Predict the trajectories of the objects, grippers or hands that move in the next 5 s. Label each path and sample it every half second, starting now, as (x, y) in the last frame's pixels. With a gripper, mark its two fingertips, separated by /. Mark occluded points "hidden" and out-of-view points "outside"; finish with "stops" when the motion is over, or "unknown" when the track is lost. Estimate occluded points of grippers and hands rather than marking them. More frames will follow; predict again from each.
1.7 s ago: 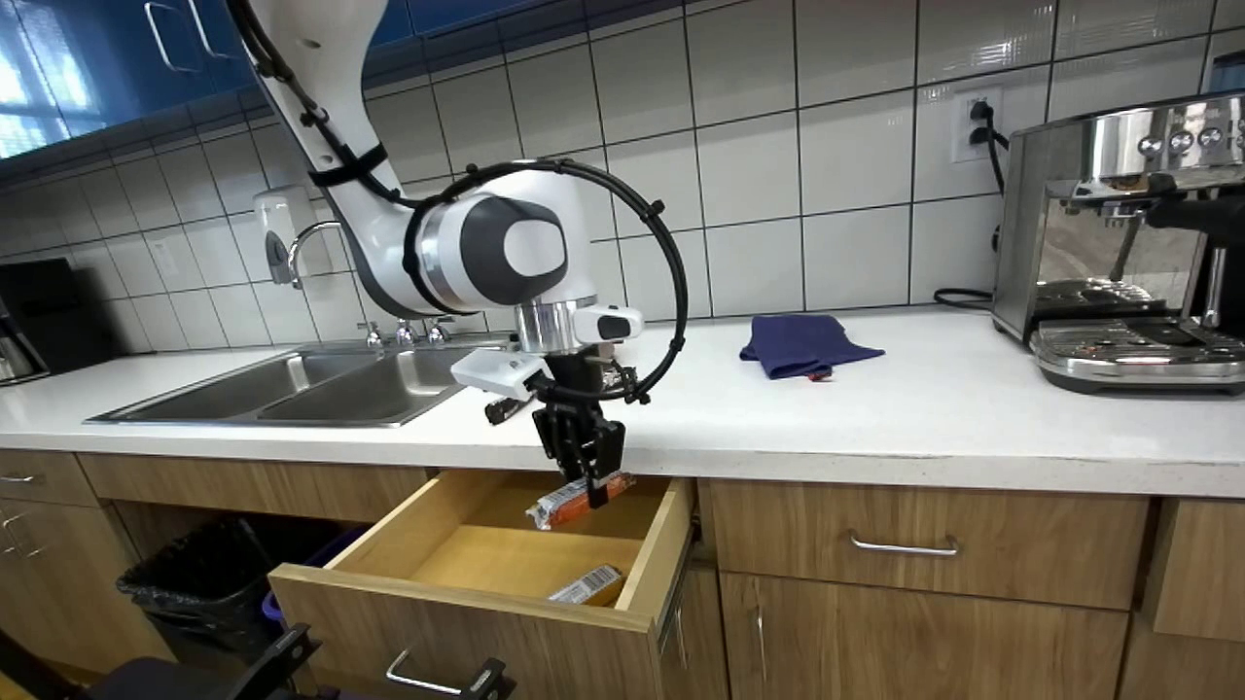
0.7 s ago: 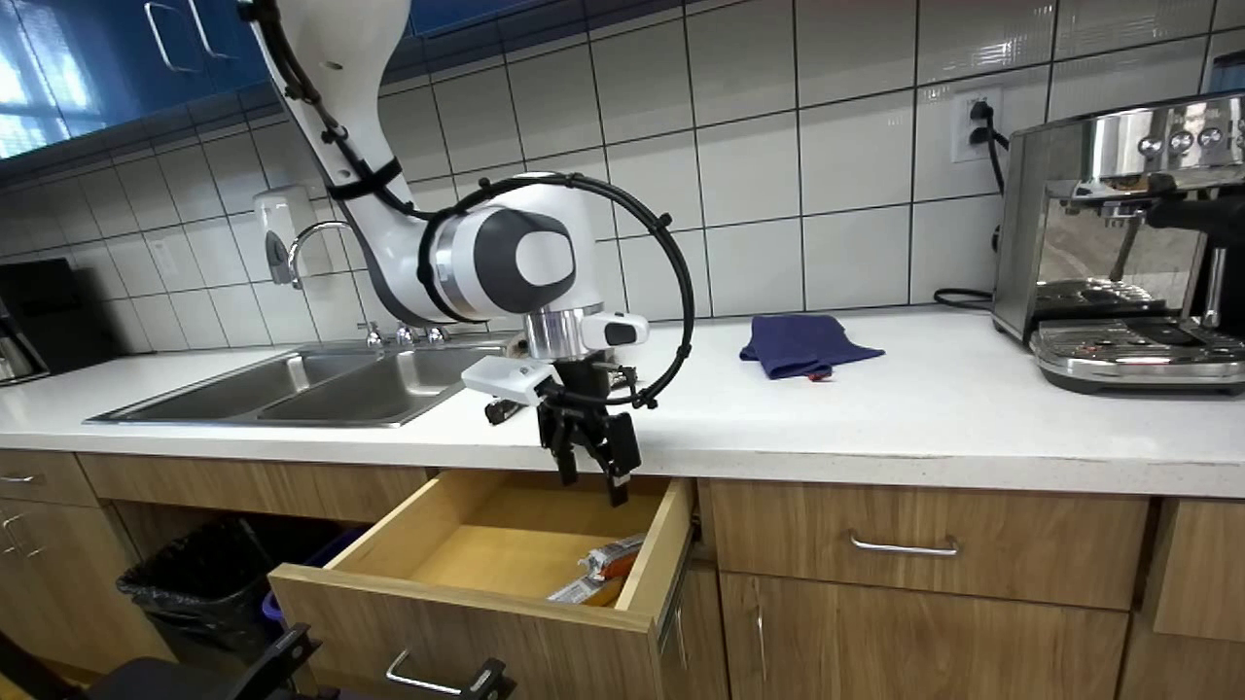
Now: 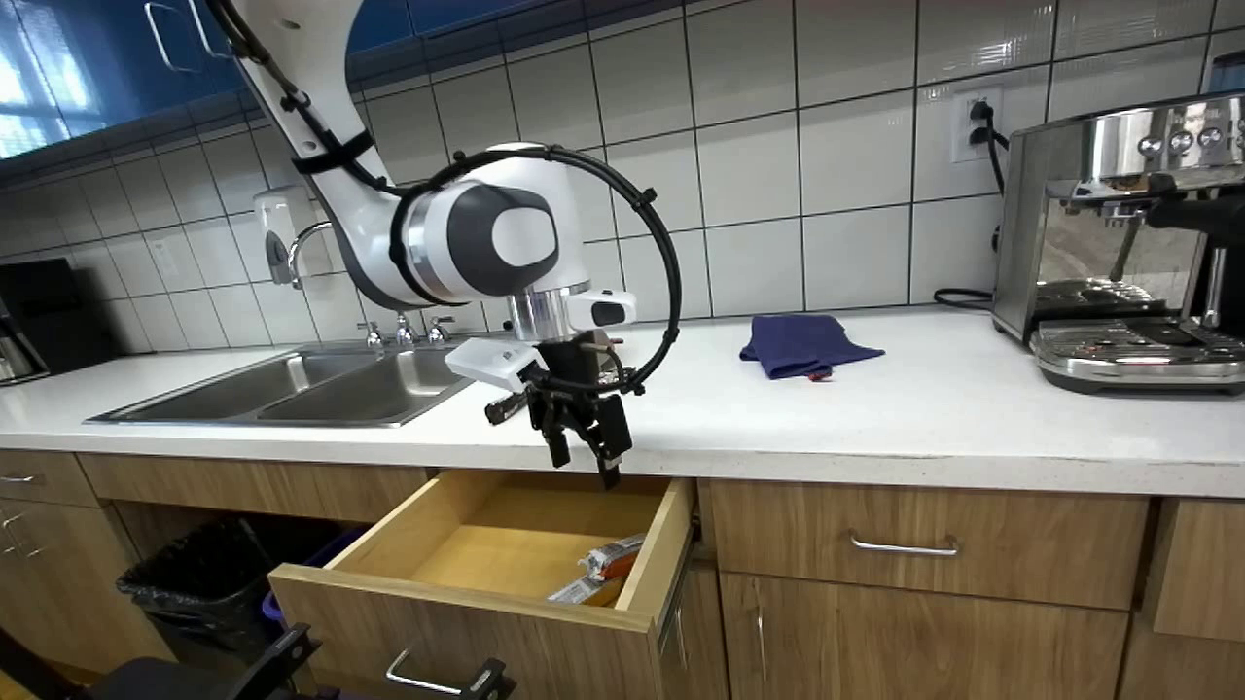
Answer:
gripper: (612, 485)/(562, 467) (604, 458)/(555, 441) (593, 424)/(546, 408) (595, 384)/(550, 369) (607, 375)/(564, 362) (615, 375)/(574, 364) (619, 377)/(578, 367) (622, 381)/(583, 371) (625, 383)/(586, 373) (626, 386)/(589, 377) (622, 385)/(606, 381)

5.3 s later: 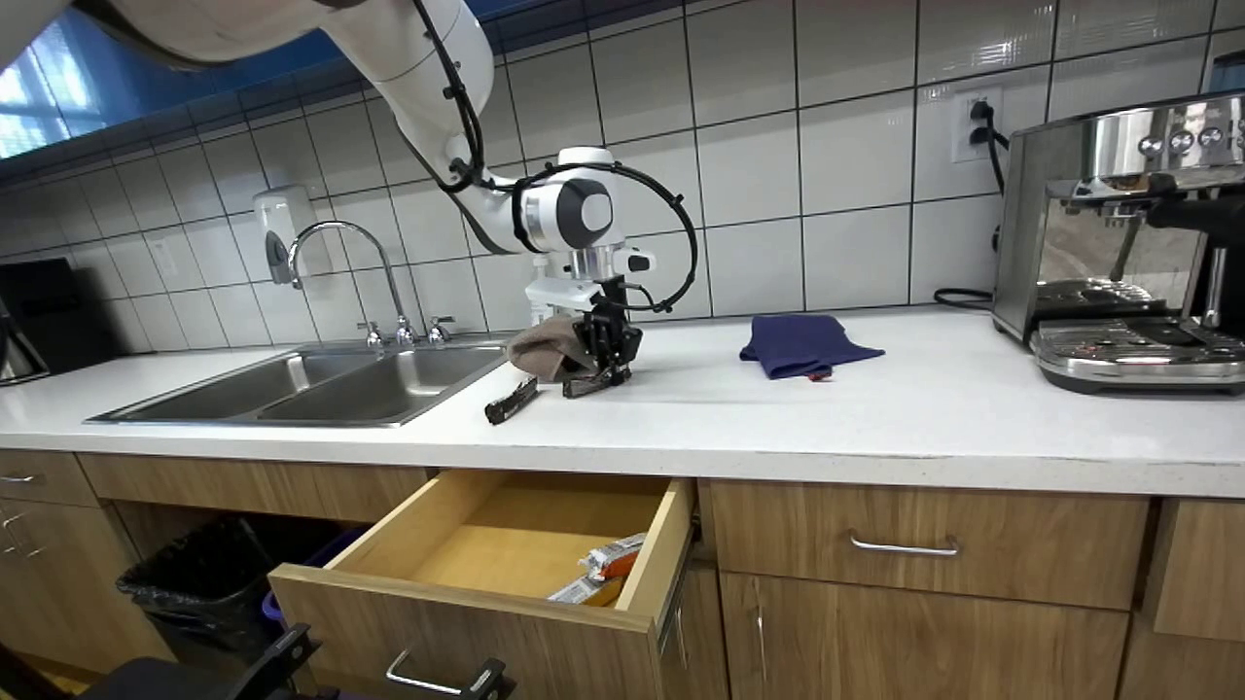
brown candy bar: (597, 383) (590, 379) (578, 383) (559, 396) (538, 412) (518, 433) (519, 452) (521, 471) (530, 484) (551, 487) (565, 506)
gripper: (619, 385)/(607, 382) (615, 379)/(604, 377) (603, 382)/(593, 379) (586, 395)/(575, 392) (566, 410)/(555, 406) (544, 435)/(533, 431) (535, 467)/(524, 461) (546, 478)/(535, 471) (564, 484)/(553, 477) (584, 490)/(573, 483) (596, 494)/(585, 488)

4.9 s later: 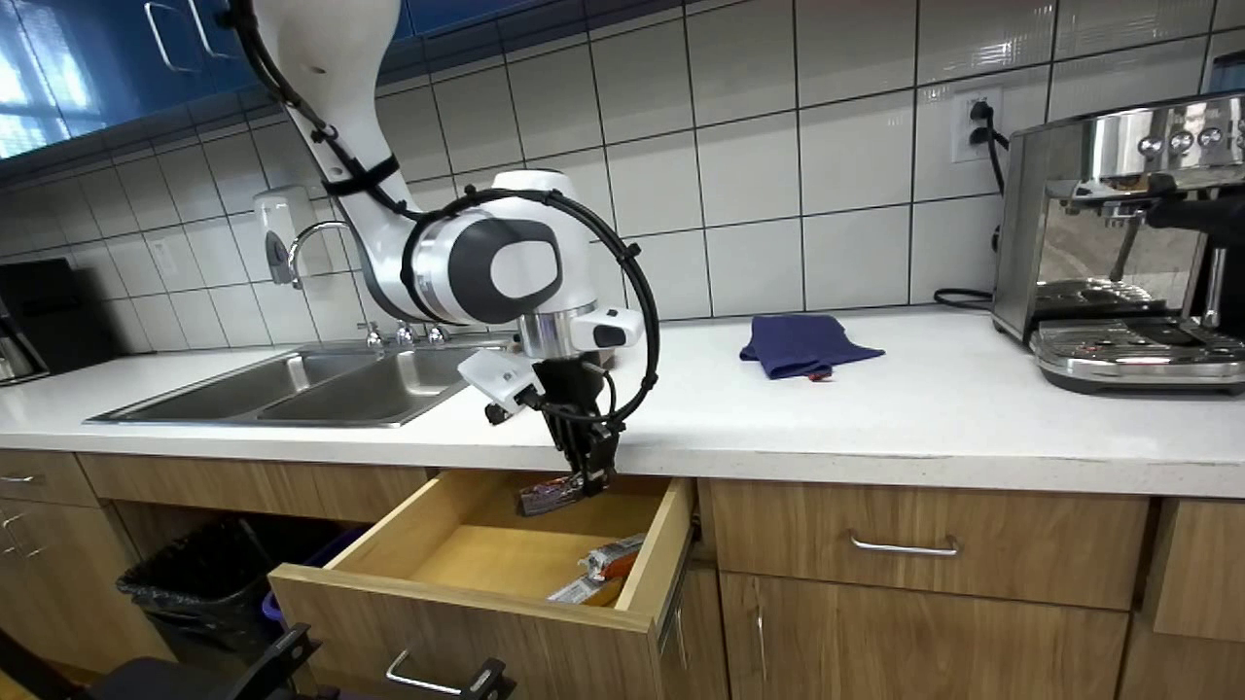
brown candy bar: (562, 492) (571, 543) (577, 550) stops
gripper: (594, 493)/(584, 487) (603, 495)/(579, 480) (599, 493)/(559, 468) (579, 466)/(539, 440) (561, 438)/(520, 413) (542, 422)/(499, 401) (524, 402)/(479, 384) (526, 395)/(481, 381) (541, 392)/(495, 384) (544, 397)/(497, 391) (545, 401)/(498, 396)

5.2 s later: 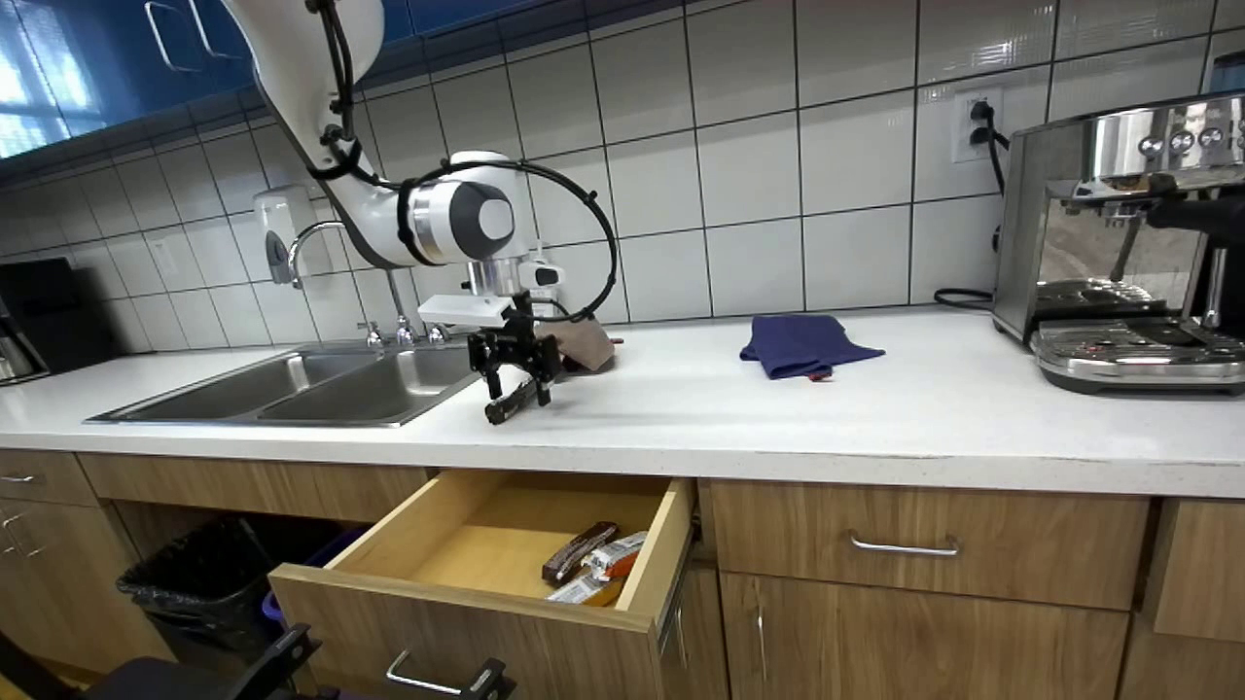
black candy bar: (512, 401) (517, 402) (516, 402) (515, 400) (507, 396) (491, 403) (475, 416) (466, 426) (468, 440) (475, 464) (485, 486)
gripper: (544, 404)/(498, 399) (533, 406)/(508, 404) (525, 406)/(512, 405) (524, 404)/(513, 403) (514, 400)/(505, 399) (497, 409)/(487, 409) (481, 422)/(470, 421) (469, 432)/(458, 430) (472, 447)/(463, 443) (478, 471)/(469, 466) (487, 491)/(479, 485)

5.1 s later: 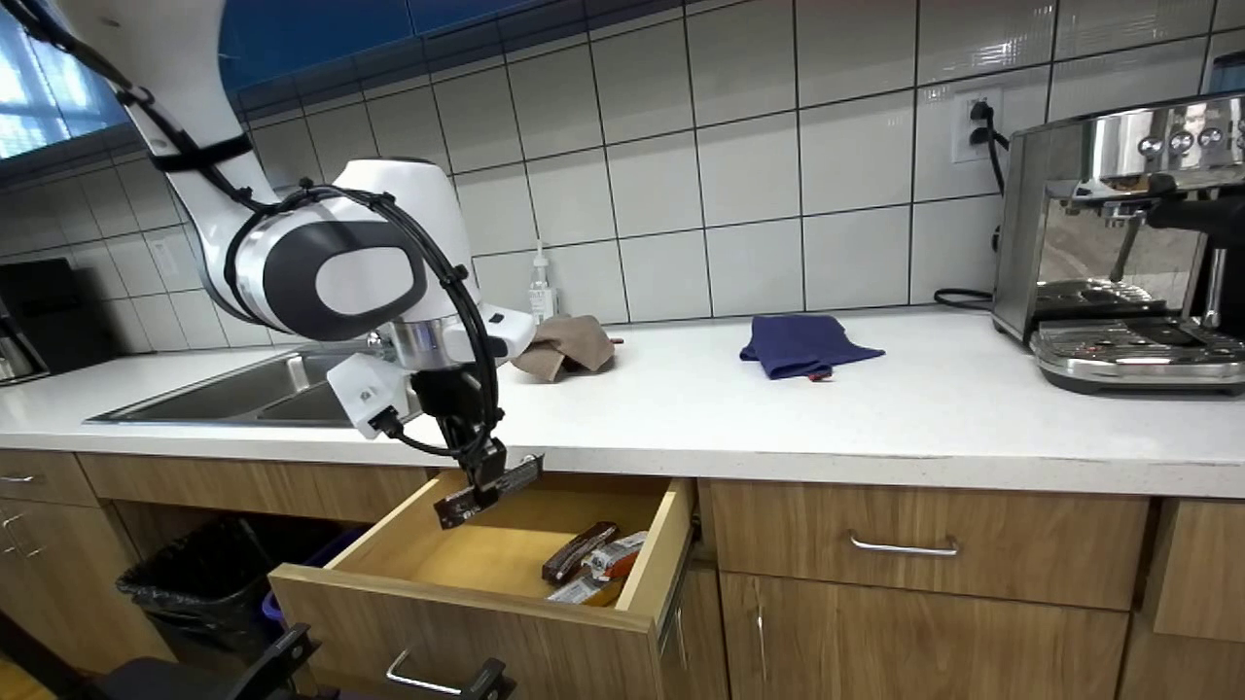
black candy bar: (488, 492) (491, 515) (493, 538) (509, 573) stops
gripper: (489, 501)/(481, 495) (489, 540)/(483, 533) (491, 554)/(485, 547) (497, 557)/(481, 540) (492, 556)/(460, 524) (476, 552)/(442, 521) (472, 558)/(429, 532) (455, 582)/(405, 560) (447, 601)/(392, 582) (441, 628)/(382, 610) (452, 652)/(391, 633)

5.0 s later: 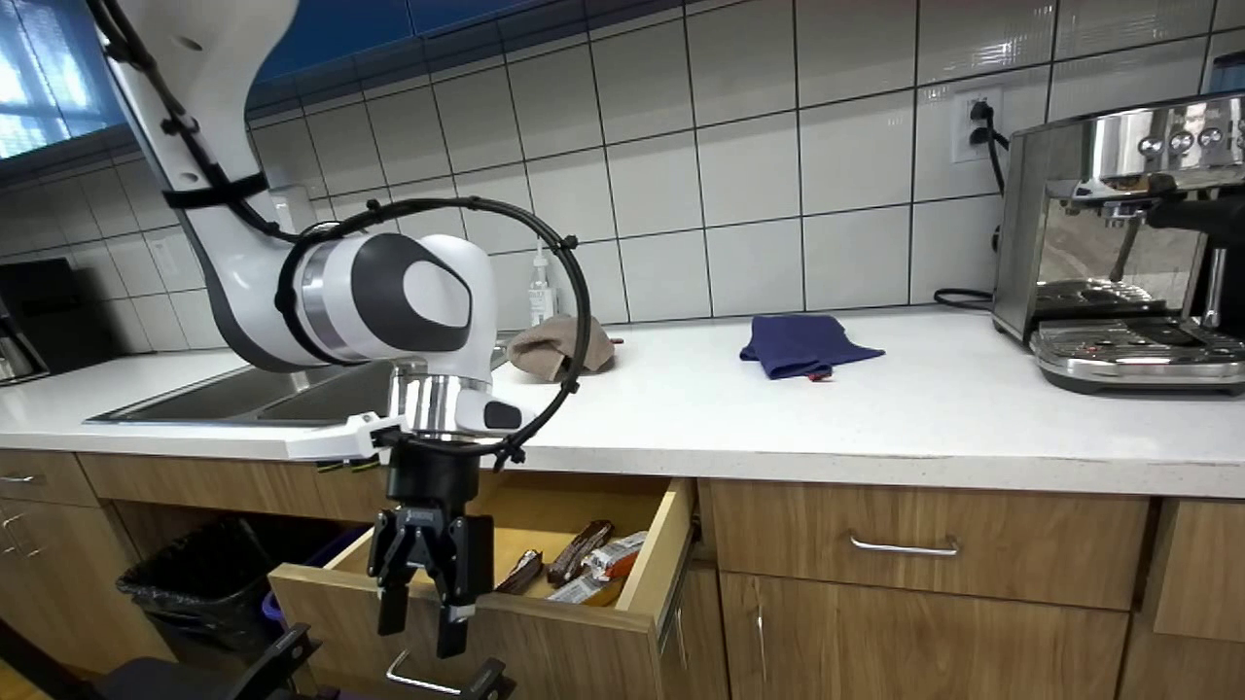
orange and white snack bar: (617, 560) (623, 547) (631, 528) (635, 514) (637, 503) (638, 494) hidden hidden hidden hidden hidden
brown candy bar: (580, 552) (586, 541) (597, 522) (605, 508) (610, 499) (615, 492) hidden hidden hidden hidden hidden
black candy bar: (514, 579) (524, 566) (541, 545) (551, 533) hidden hidden hidden hidden hidden hidden hidden
wooden drawer: (496, 579) (506, 571) (521, 556) (534, 543) (543, 534) (550, 525) (556, 518) (562, 511) stops
silver and yellow snack bar: (588, 591) (596, 576) (607, 552) (615, 539) hidden hidden hidden hidden hidden hidden hidden
gripper: (452, 652)/(391, 633) (491, 642)/(432, 624) (522, 606)/(463, 593) (544, 579)/(486, 569) (556, 563)/(499, 555) (572, 545)/(515, 539) (591, 524)/(536, 521) (606, 515)/(550, 515) (608, 512)/(552, 514) (585, 524)/(525, 518) (581, 501)/(517, 493)

